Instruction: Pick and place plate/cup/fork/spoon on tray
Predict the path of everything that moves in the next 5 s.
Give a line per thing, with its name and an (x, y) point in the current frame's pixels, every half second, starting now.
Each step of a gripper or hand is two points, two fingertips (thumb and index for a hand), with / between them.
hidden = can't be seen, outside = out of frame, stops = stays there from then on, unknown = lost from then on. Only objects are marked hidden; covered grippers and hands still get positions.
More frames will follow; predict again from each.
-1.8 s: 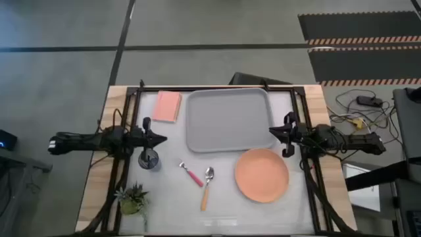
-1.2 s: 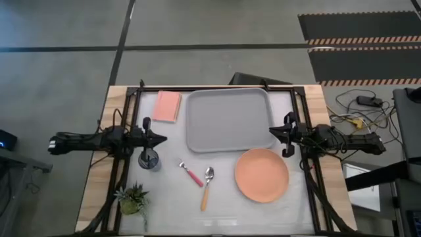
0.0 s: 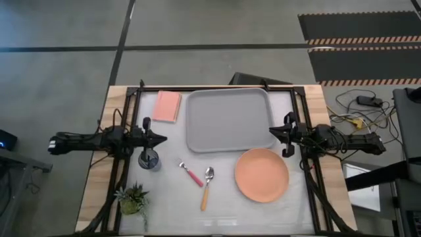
orange plate: (262, 175) (262, 175) (262, 175) (262, 175) (262, 175) (262, 175) (262, 175) (260, 175) (258, 176) (255, 176) (247, 172)
robot's left gripper: (167, 139)/(167, 139) (163, 135)/(163, 135) (152, 127)/(152, 127) (149, 119)/(149, 119) stops
robot's right gripper: (267, 132)/(267, 131) (268, 129)/(268, 129) (272, 122)/(272, 121) (263, 124)/(263, 124) (261, 139)/(261, 138) (255, 144)/(256, 143) (254, 150)/(255, 144) (255, 153)/(255, 147) (254, 151)/(254, 150) (256, 149)/(256, 149) (252, 148)/(252, 148)

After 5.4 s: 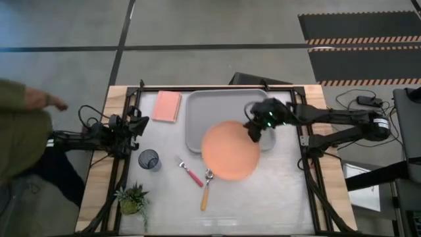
orange plate: (230, 150) (218, 130) (212, 122) stops
human hand: (62, 104)/(67, 109) (78, 82)/(78, 90) outside outside outside outside outside outside outside outside outside
robot's left gripper: (148, 118)/(148, 118) (148, 118)/(148, 118) (148, 118)/(148, 118) (155, 121)/(155, 121) (163, 122)/(163, 122) (162, 121)/(162, 121) (148, 115)/(148, 115) (137, 112)/(137, 112) (132, 111)/(132, 111) stops
robot's right gripper: (242, 124)/(242, 124) (230, 102)/(230, 102) (225, 101)/(227, 99) (219, 106)/(221, 103) (211, 126)/(211, 126) (216, 156)/(216, 156) (216, 169)/(216, 169) (215, 177)/(215, 177) (211, 179)/(211, 179) (205, 184)/(212, 179) (204, 188)/(211, 183)

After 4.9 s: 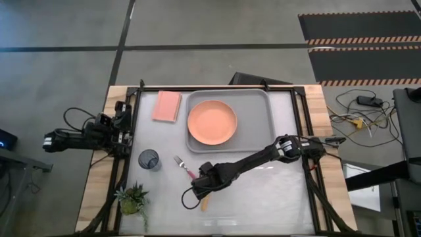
spoon with yellow handle: (207, 188) (211, 187) (218, 185) (225, 182) (237, 148) (245, 129) (252, 126) (258, 123) stops
robot's right gripper: (205, 187)/(212, 182) (209, 186)/(216, 181) (217, 182)/(218, 181) (221, 182)/(221, 181) (232, 144)/(232, 143) (245, 118)/(245, 118) (257, 117)/(257, 117) (257, 118)/(257, 118) (248, 116)/(253, 115) (220, 141)/(222, 138) (198, 166)/(200, 162)

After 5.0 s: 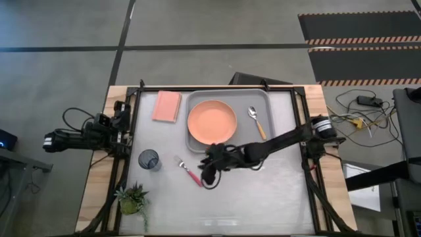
fork with pink handle: (189, 171) (188, 172) (187, 172) (187, 172) (188, 173) (188, 174) (189, 174) (189, 174) (189, 174) (188, 174) (209, 154)
robot's right gripper: (198, 166)/(200, 162) (188, 180)/(189, 174) (189, 177)/(191, 173) (191, 176)/(191, 175) (193, 175)/(193, 175) (196, 168)/(196, 168) (187, 174)/(188, 173) (185, 177)/(188, 167) (187, 177)/(189, 171) (187, 175)/(187, 173) (189, 166)/(190, 165)

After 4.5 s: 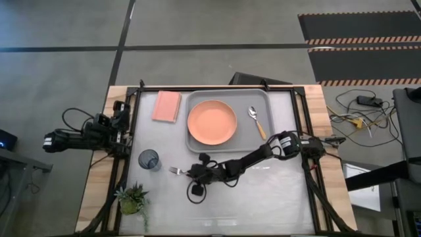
fork with pink handle: (188, 174) (209, 154) (230, 135) (243, 124) stops
robot's left gripper: (128, 110)/(128, 110) (128, 110)/(128, 110) (128, 110)/(128, 110) (128, 110)/(128, 110) (128, 110)/(128, 110) (128, 110)/(128, 110) (137, 111)/(137, 111) (173, 124)/(173, 124) (163, 157)/(163, 157) (159, 167)/(159, 167) (156, 162)/(161, 165)
robot's right gripper: (187, 175)/(187, 173) (189, 166)/(190, 165) (229, 126)/(231, 126) (242, 122)/(243, 121) (242, 121)/(243, 121) (241, 121)/(243, 121) (239, 122)/(246, 121) (237, 131)/(240, 124) (244, 132)/(244, 132) (250, 133)/(250, 132) (250, 133)/(250, 132)

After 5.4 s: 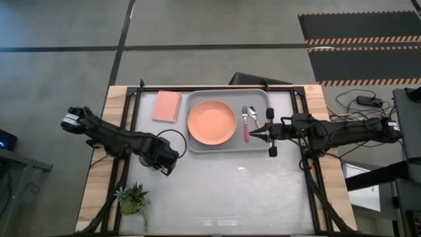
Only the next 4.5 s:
translucent blue cup: (151, 159) (193, 137) (235, 105) (236, 96) (235, 90) (233, 95) stops
robot's left gripper: (160, 164)/(160, 165) (202, 140)/(202, 141) (230, 108)/(230, 108) (235, 92)/(235, 92) (234, 92)/(234, 92) (233, 96)/(233, 96) (234, 96)/(234, 97) (235, 95)/(236, 97) (236, 95)/(237, 97) (234, 109)/(234, 111)
robot's right gripper: (250, 133)/(250, 133) (258, 133)/(258, 133) (267, 135)/(267, 134) (270, 135)/(270, 135) stops

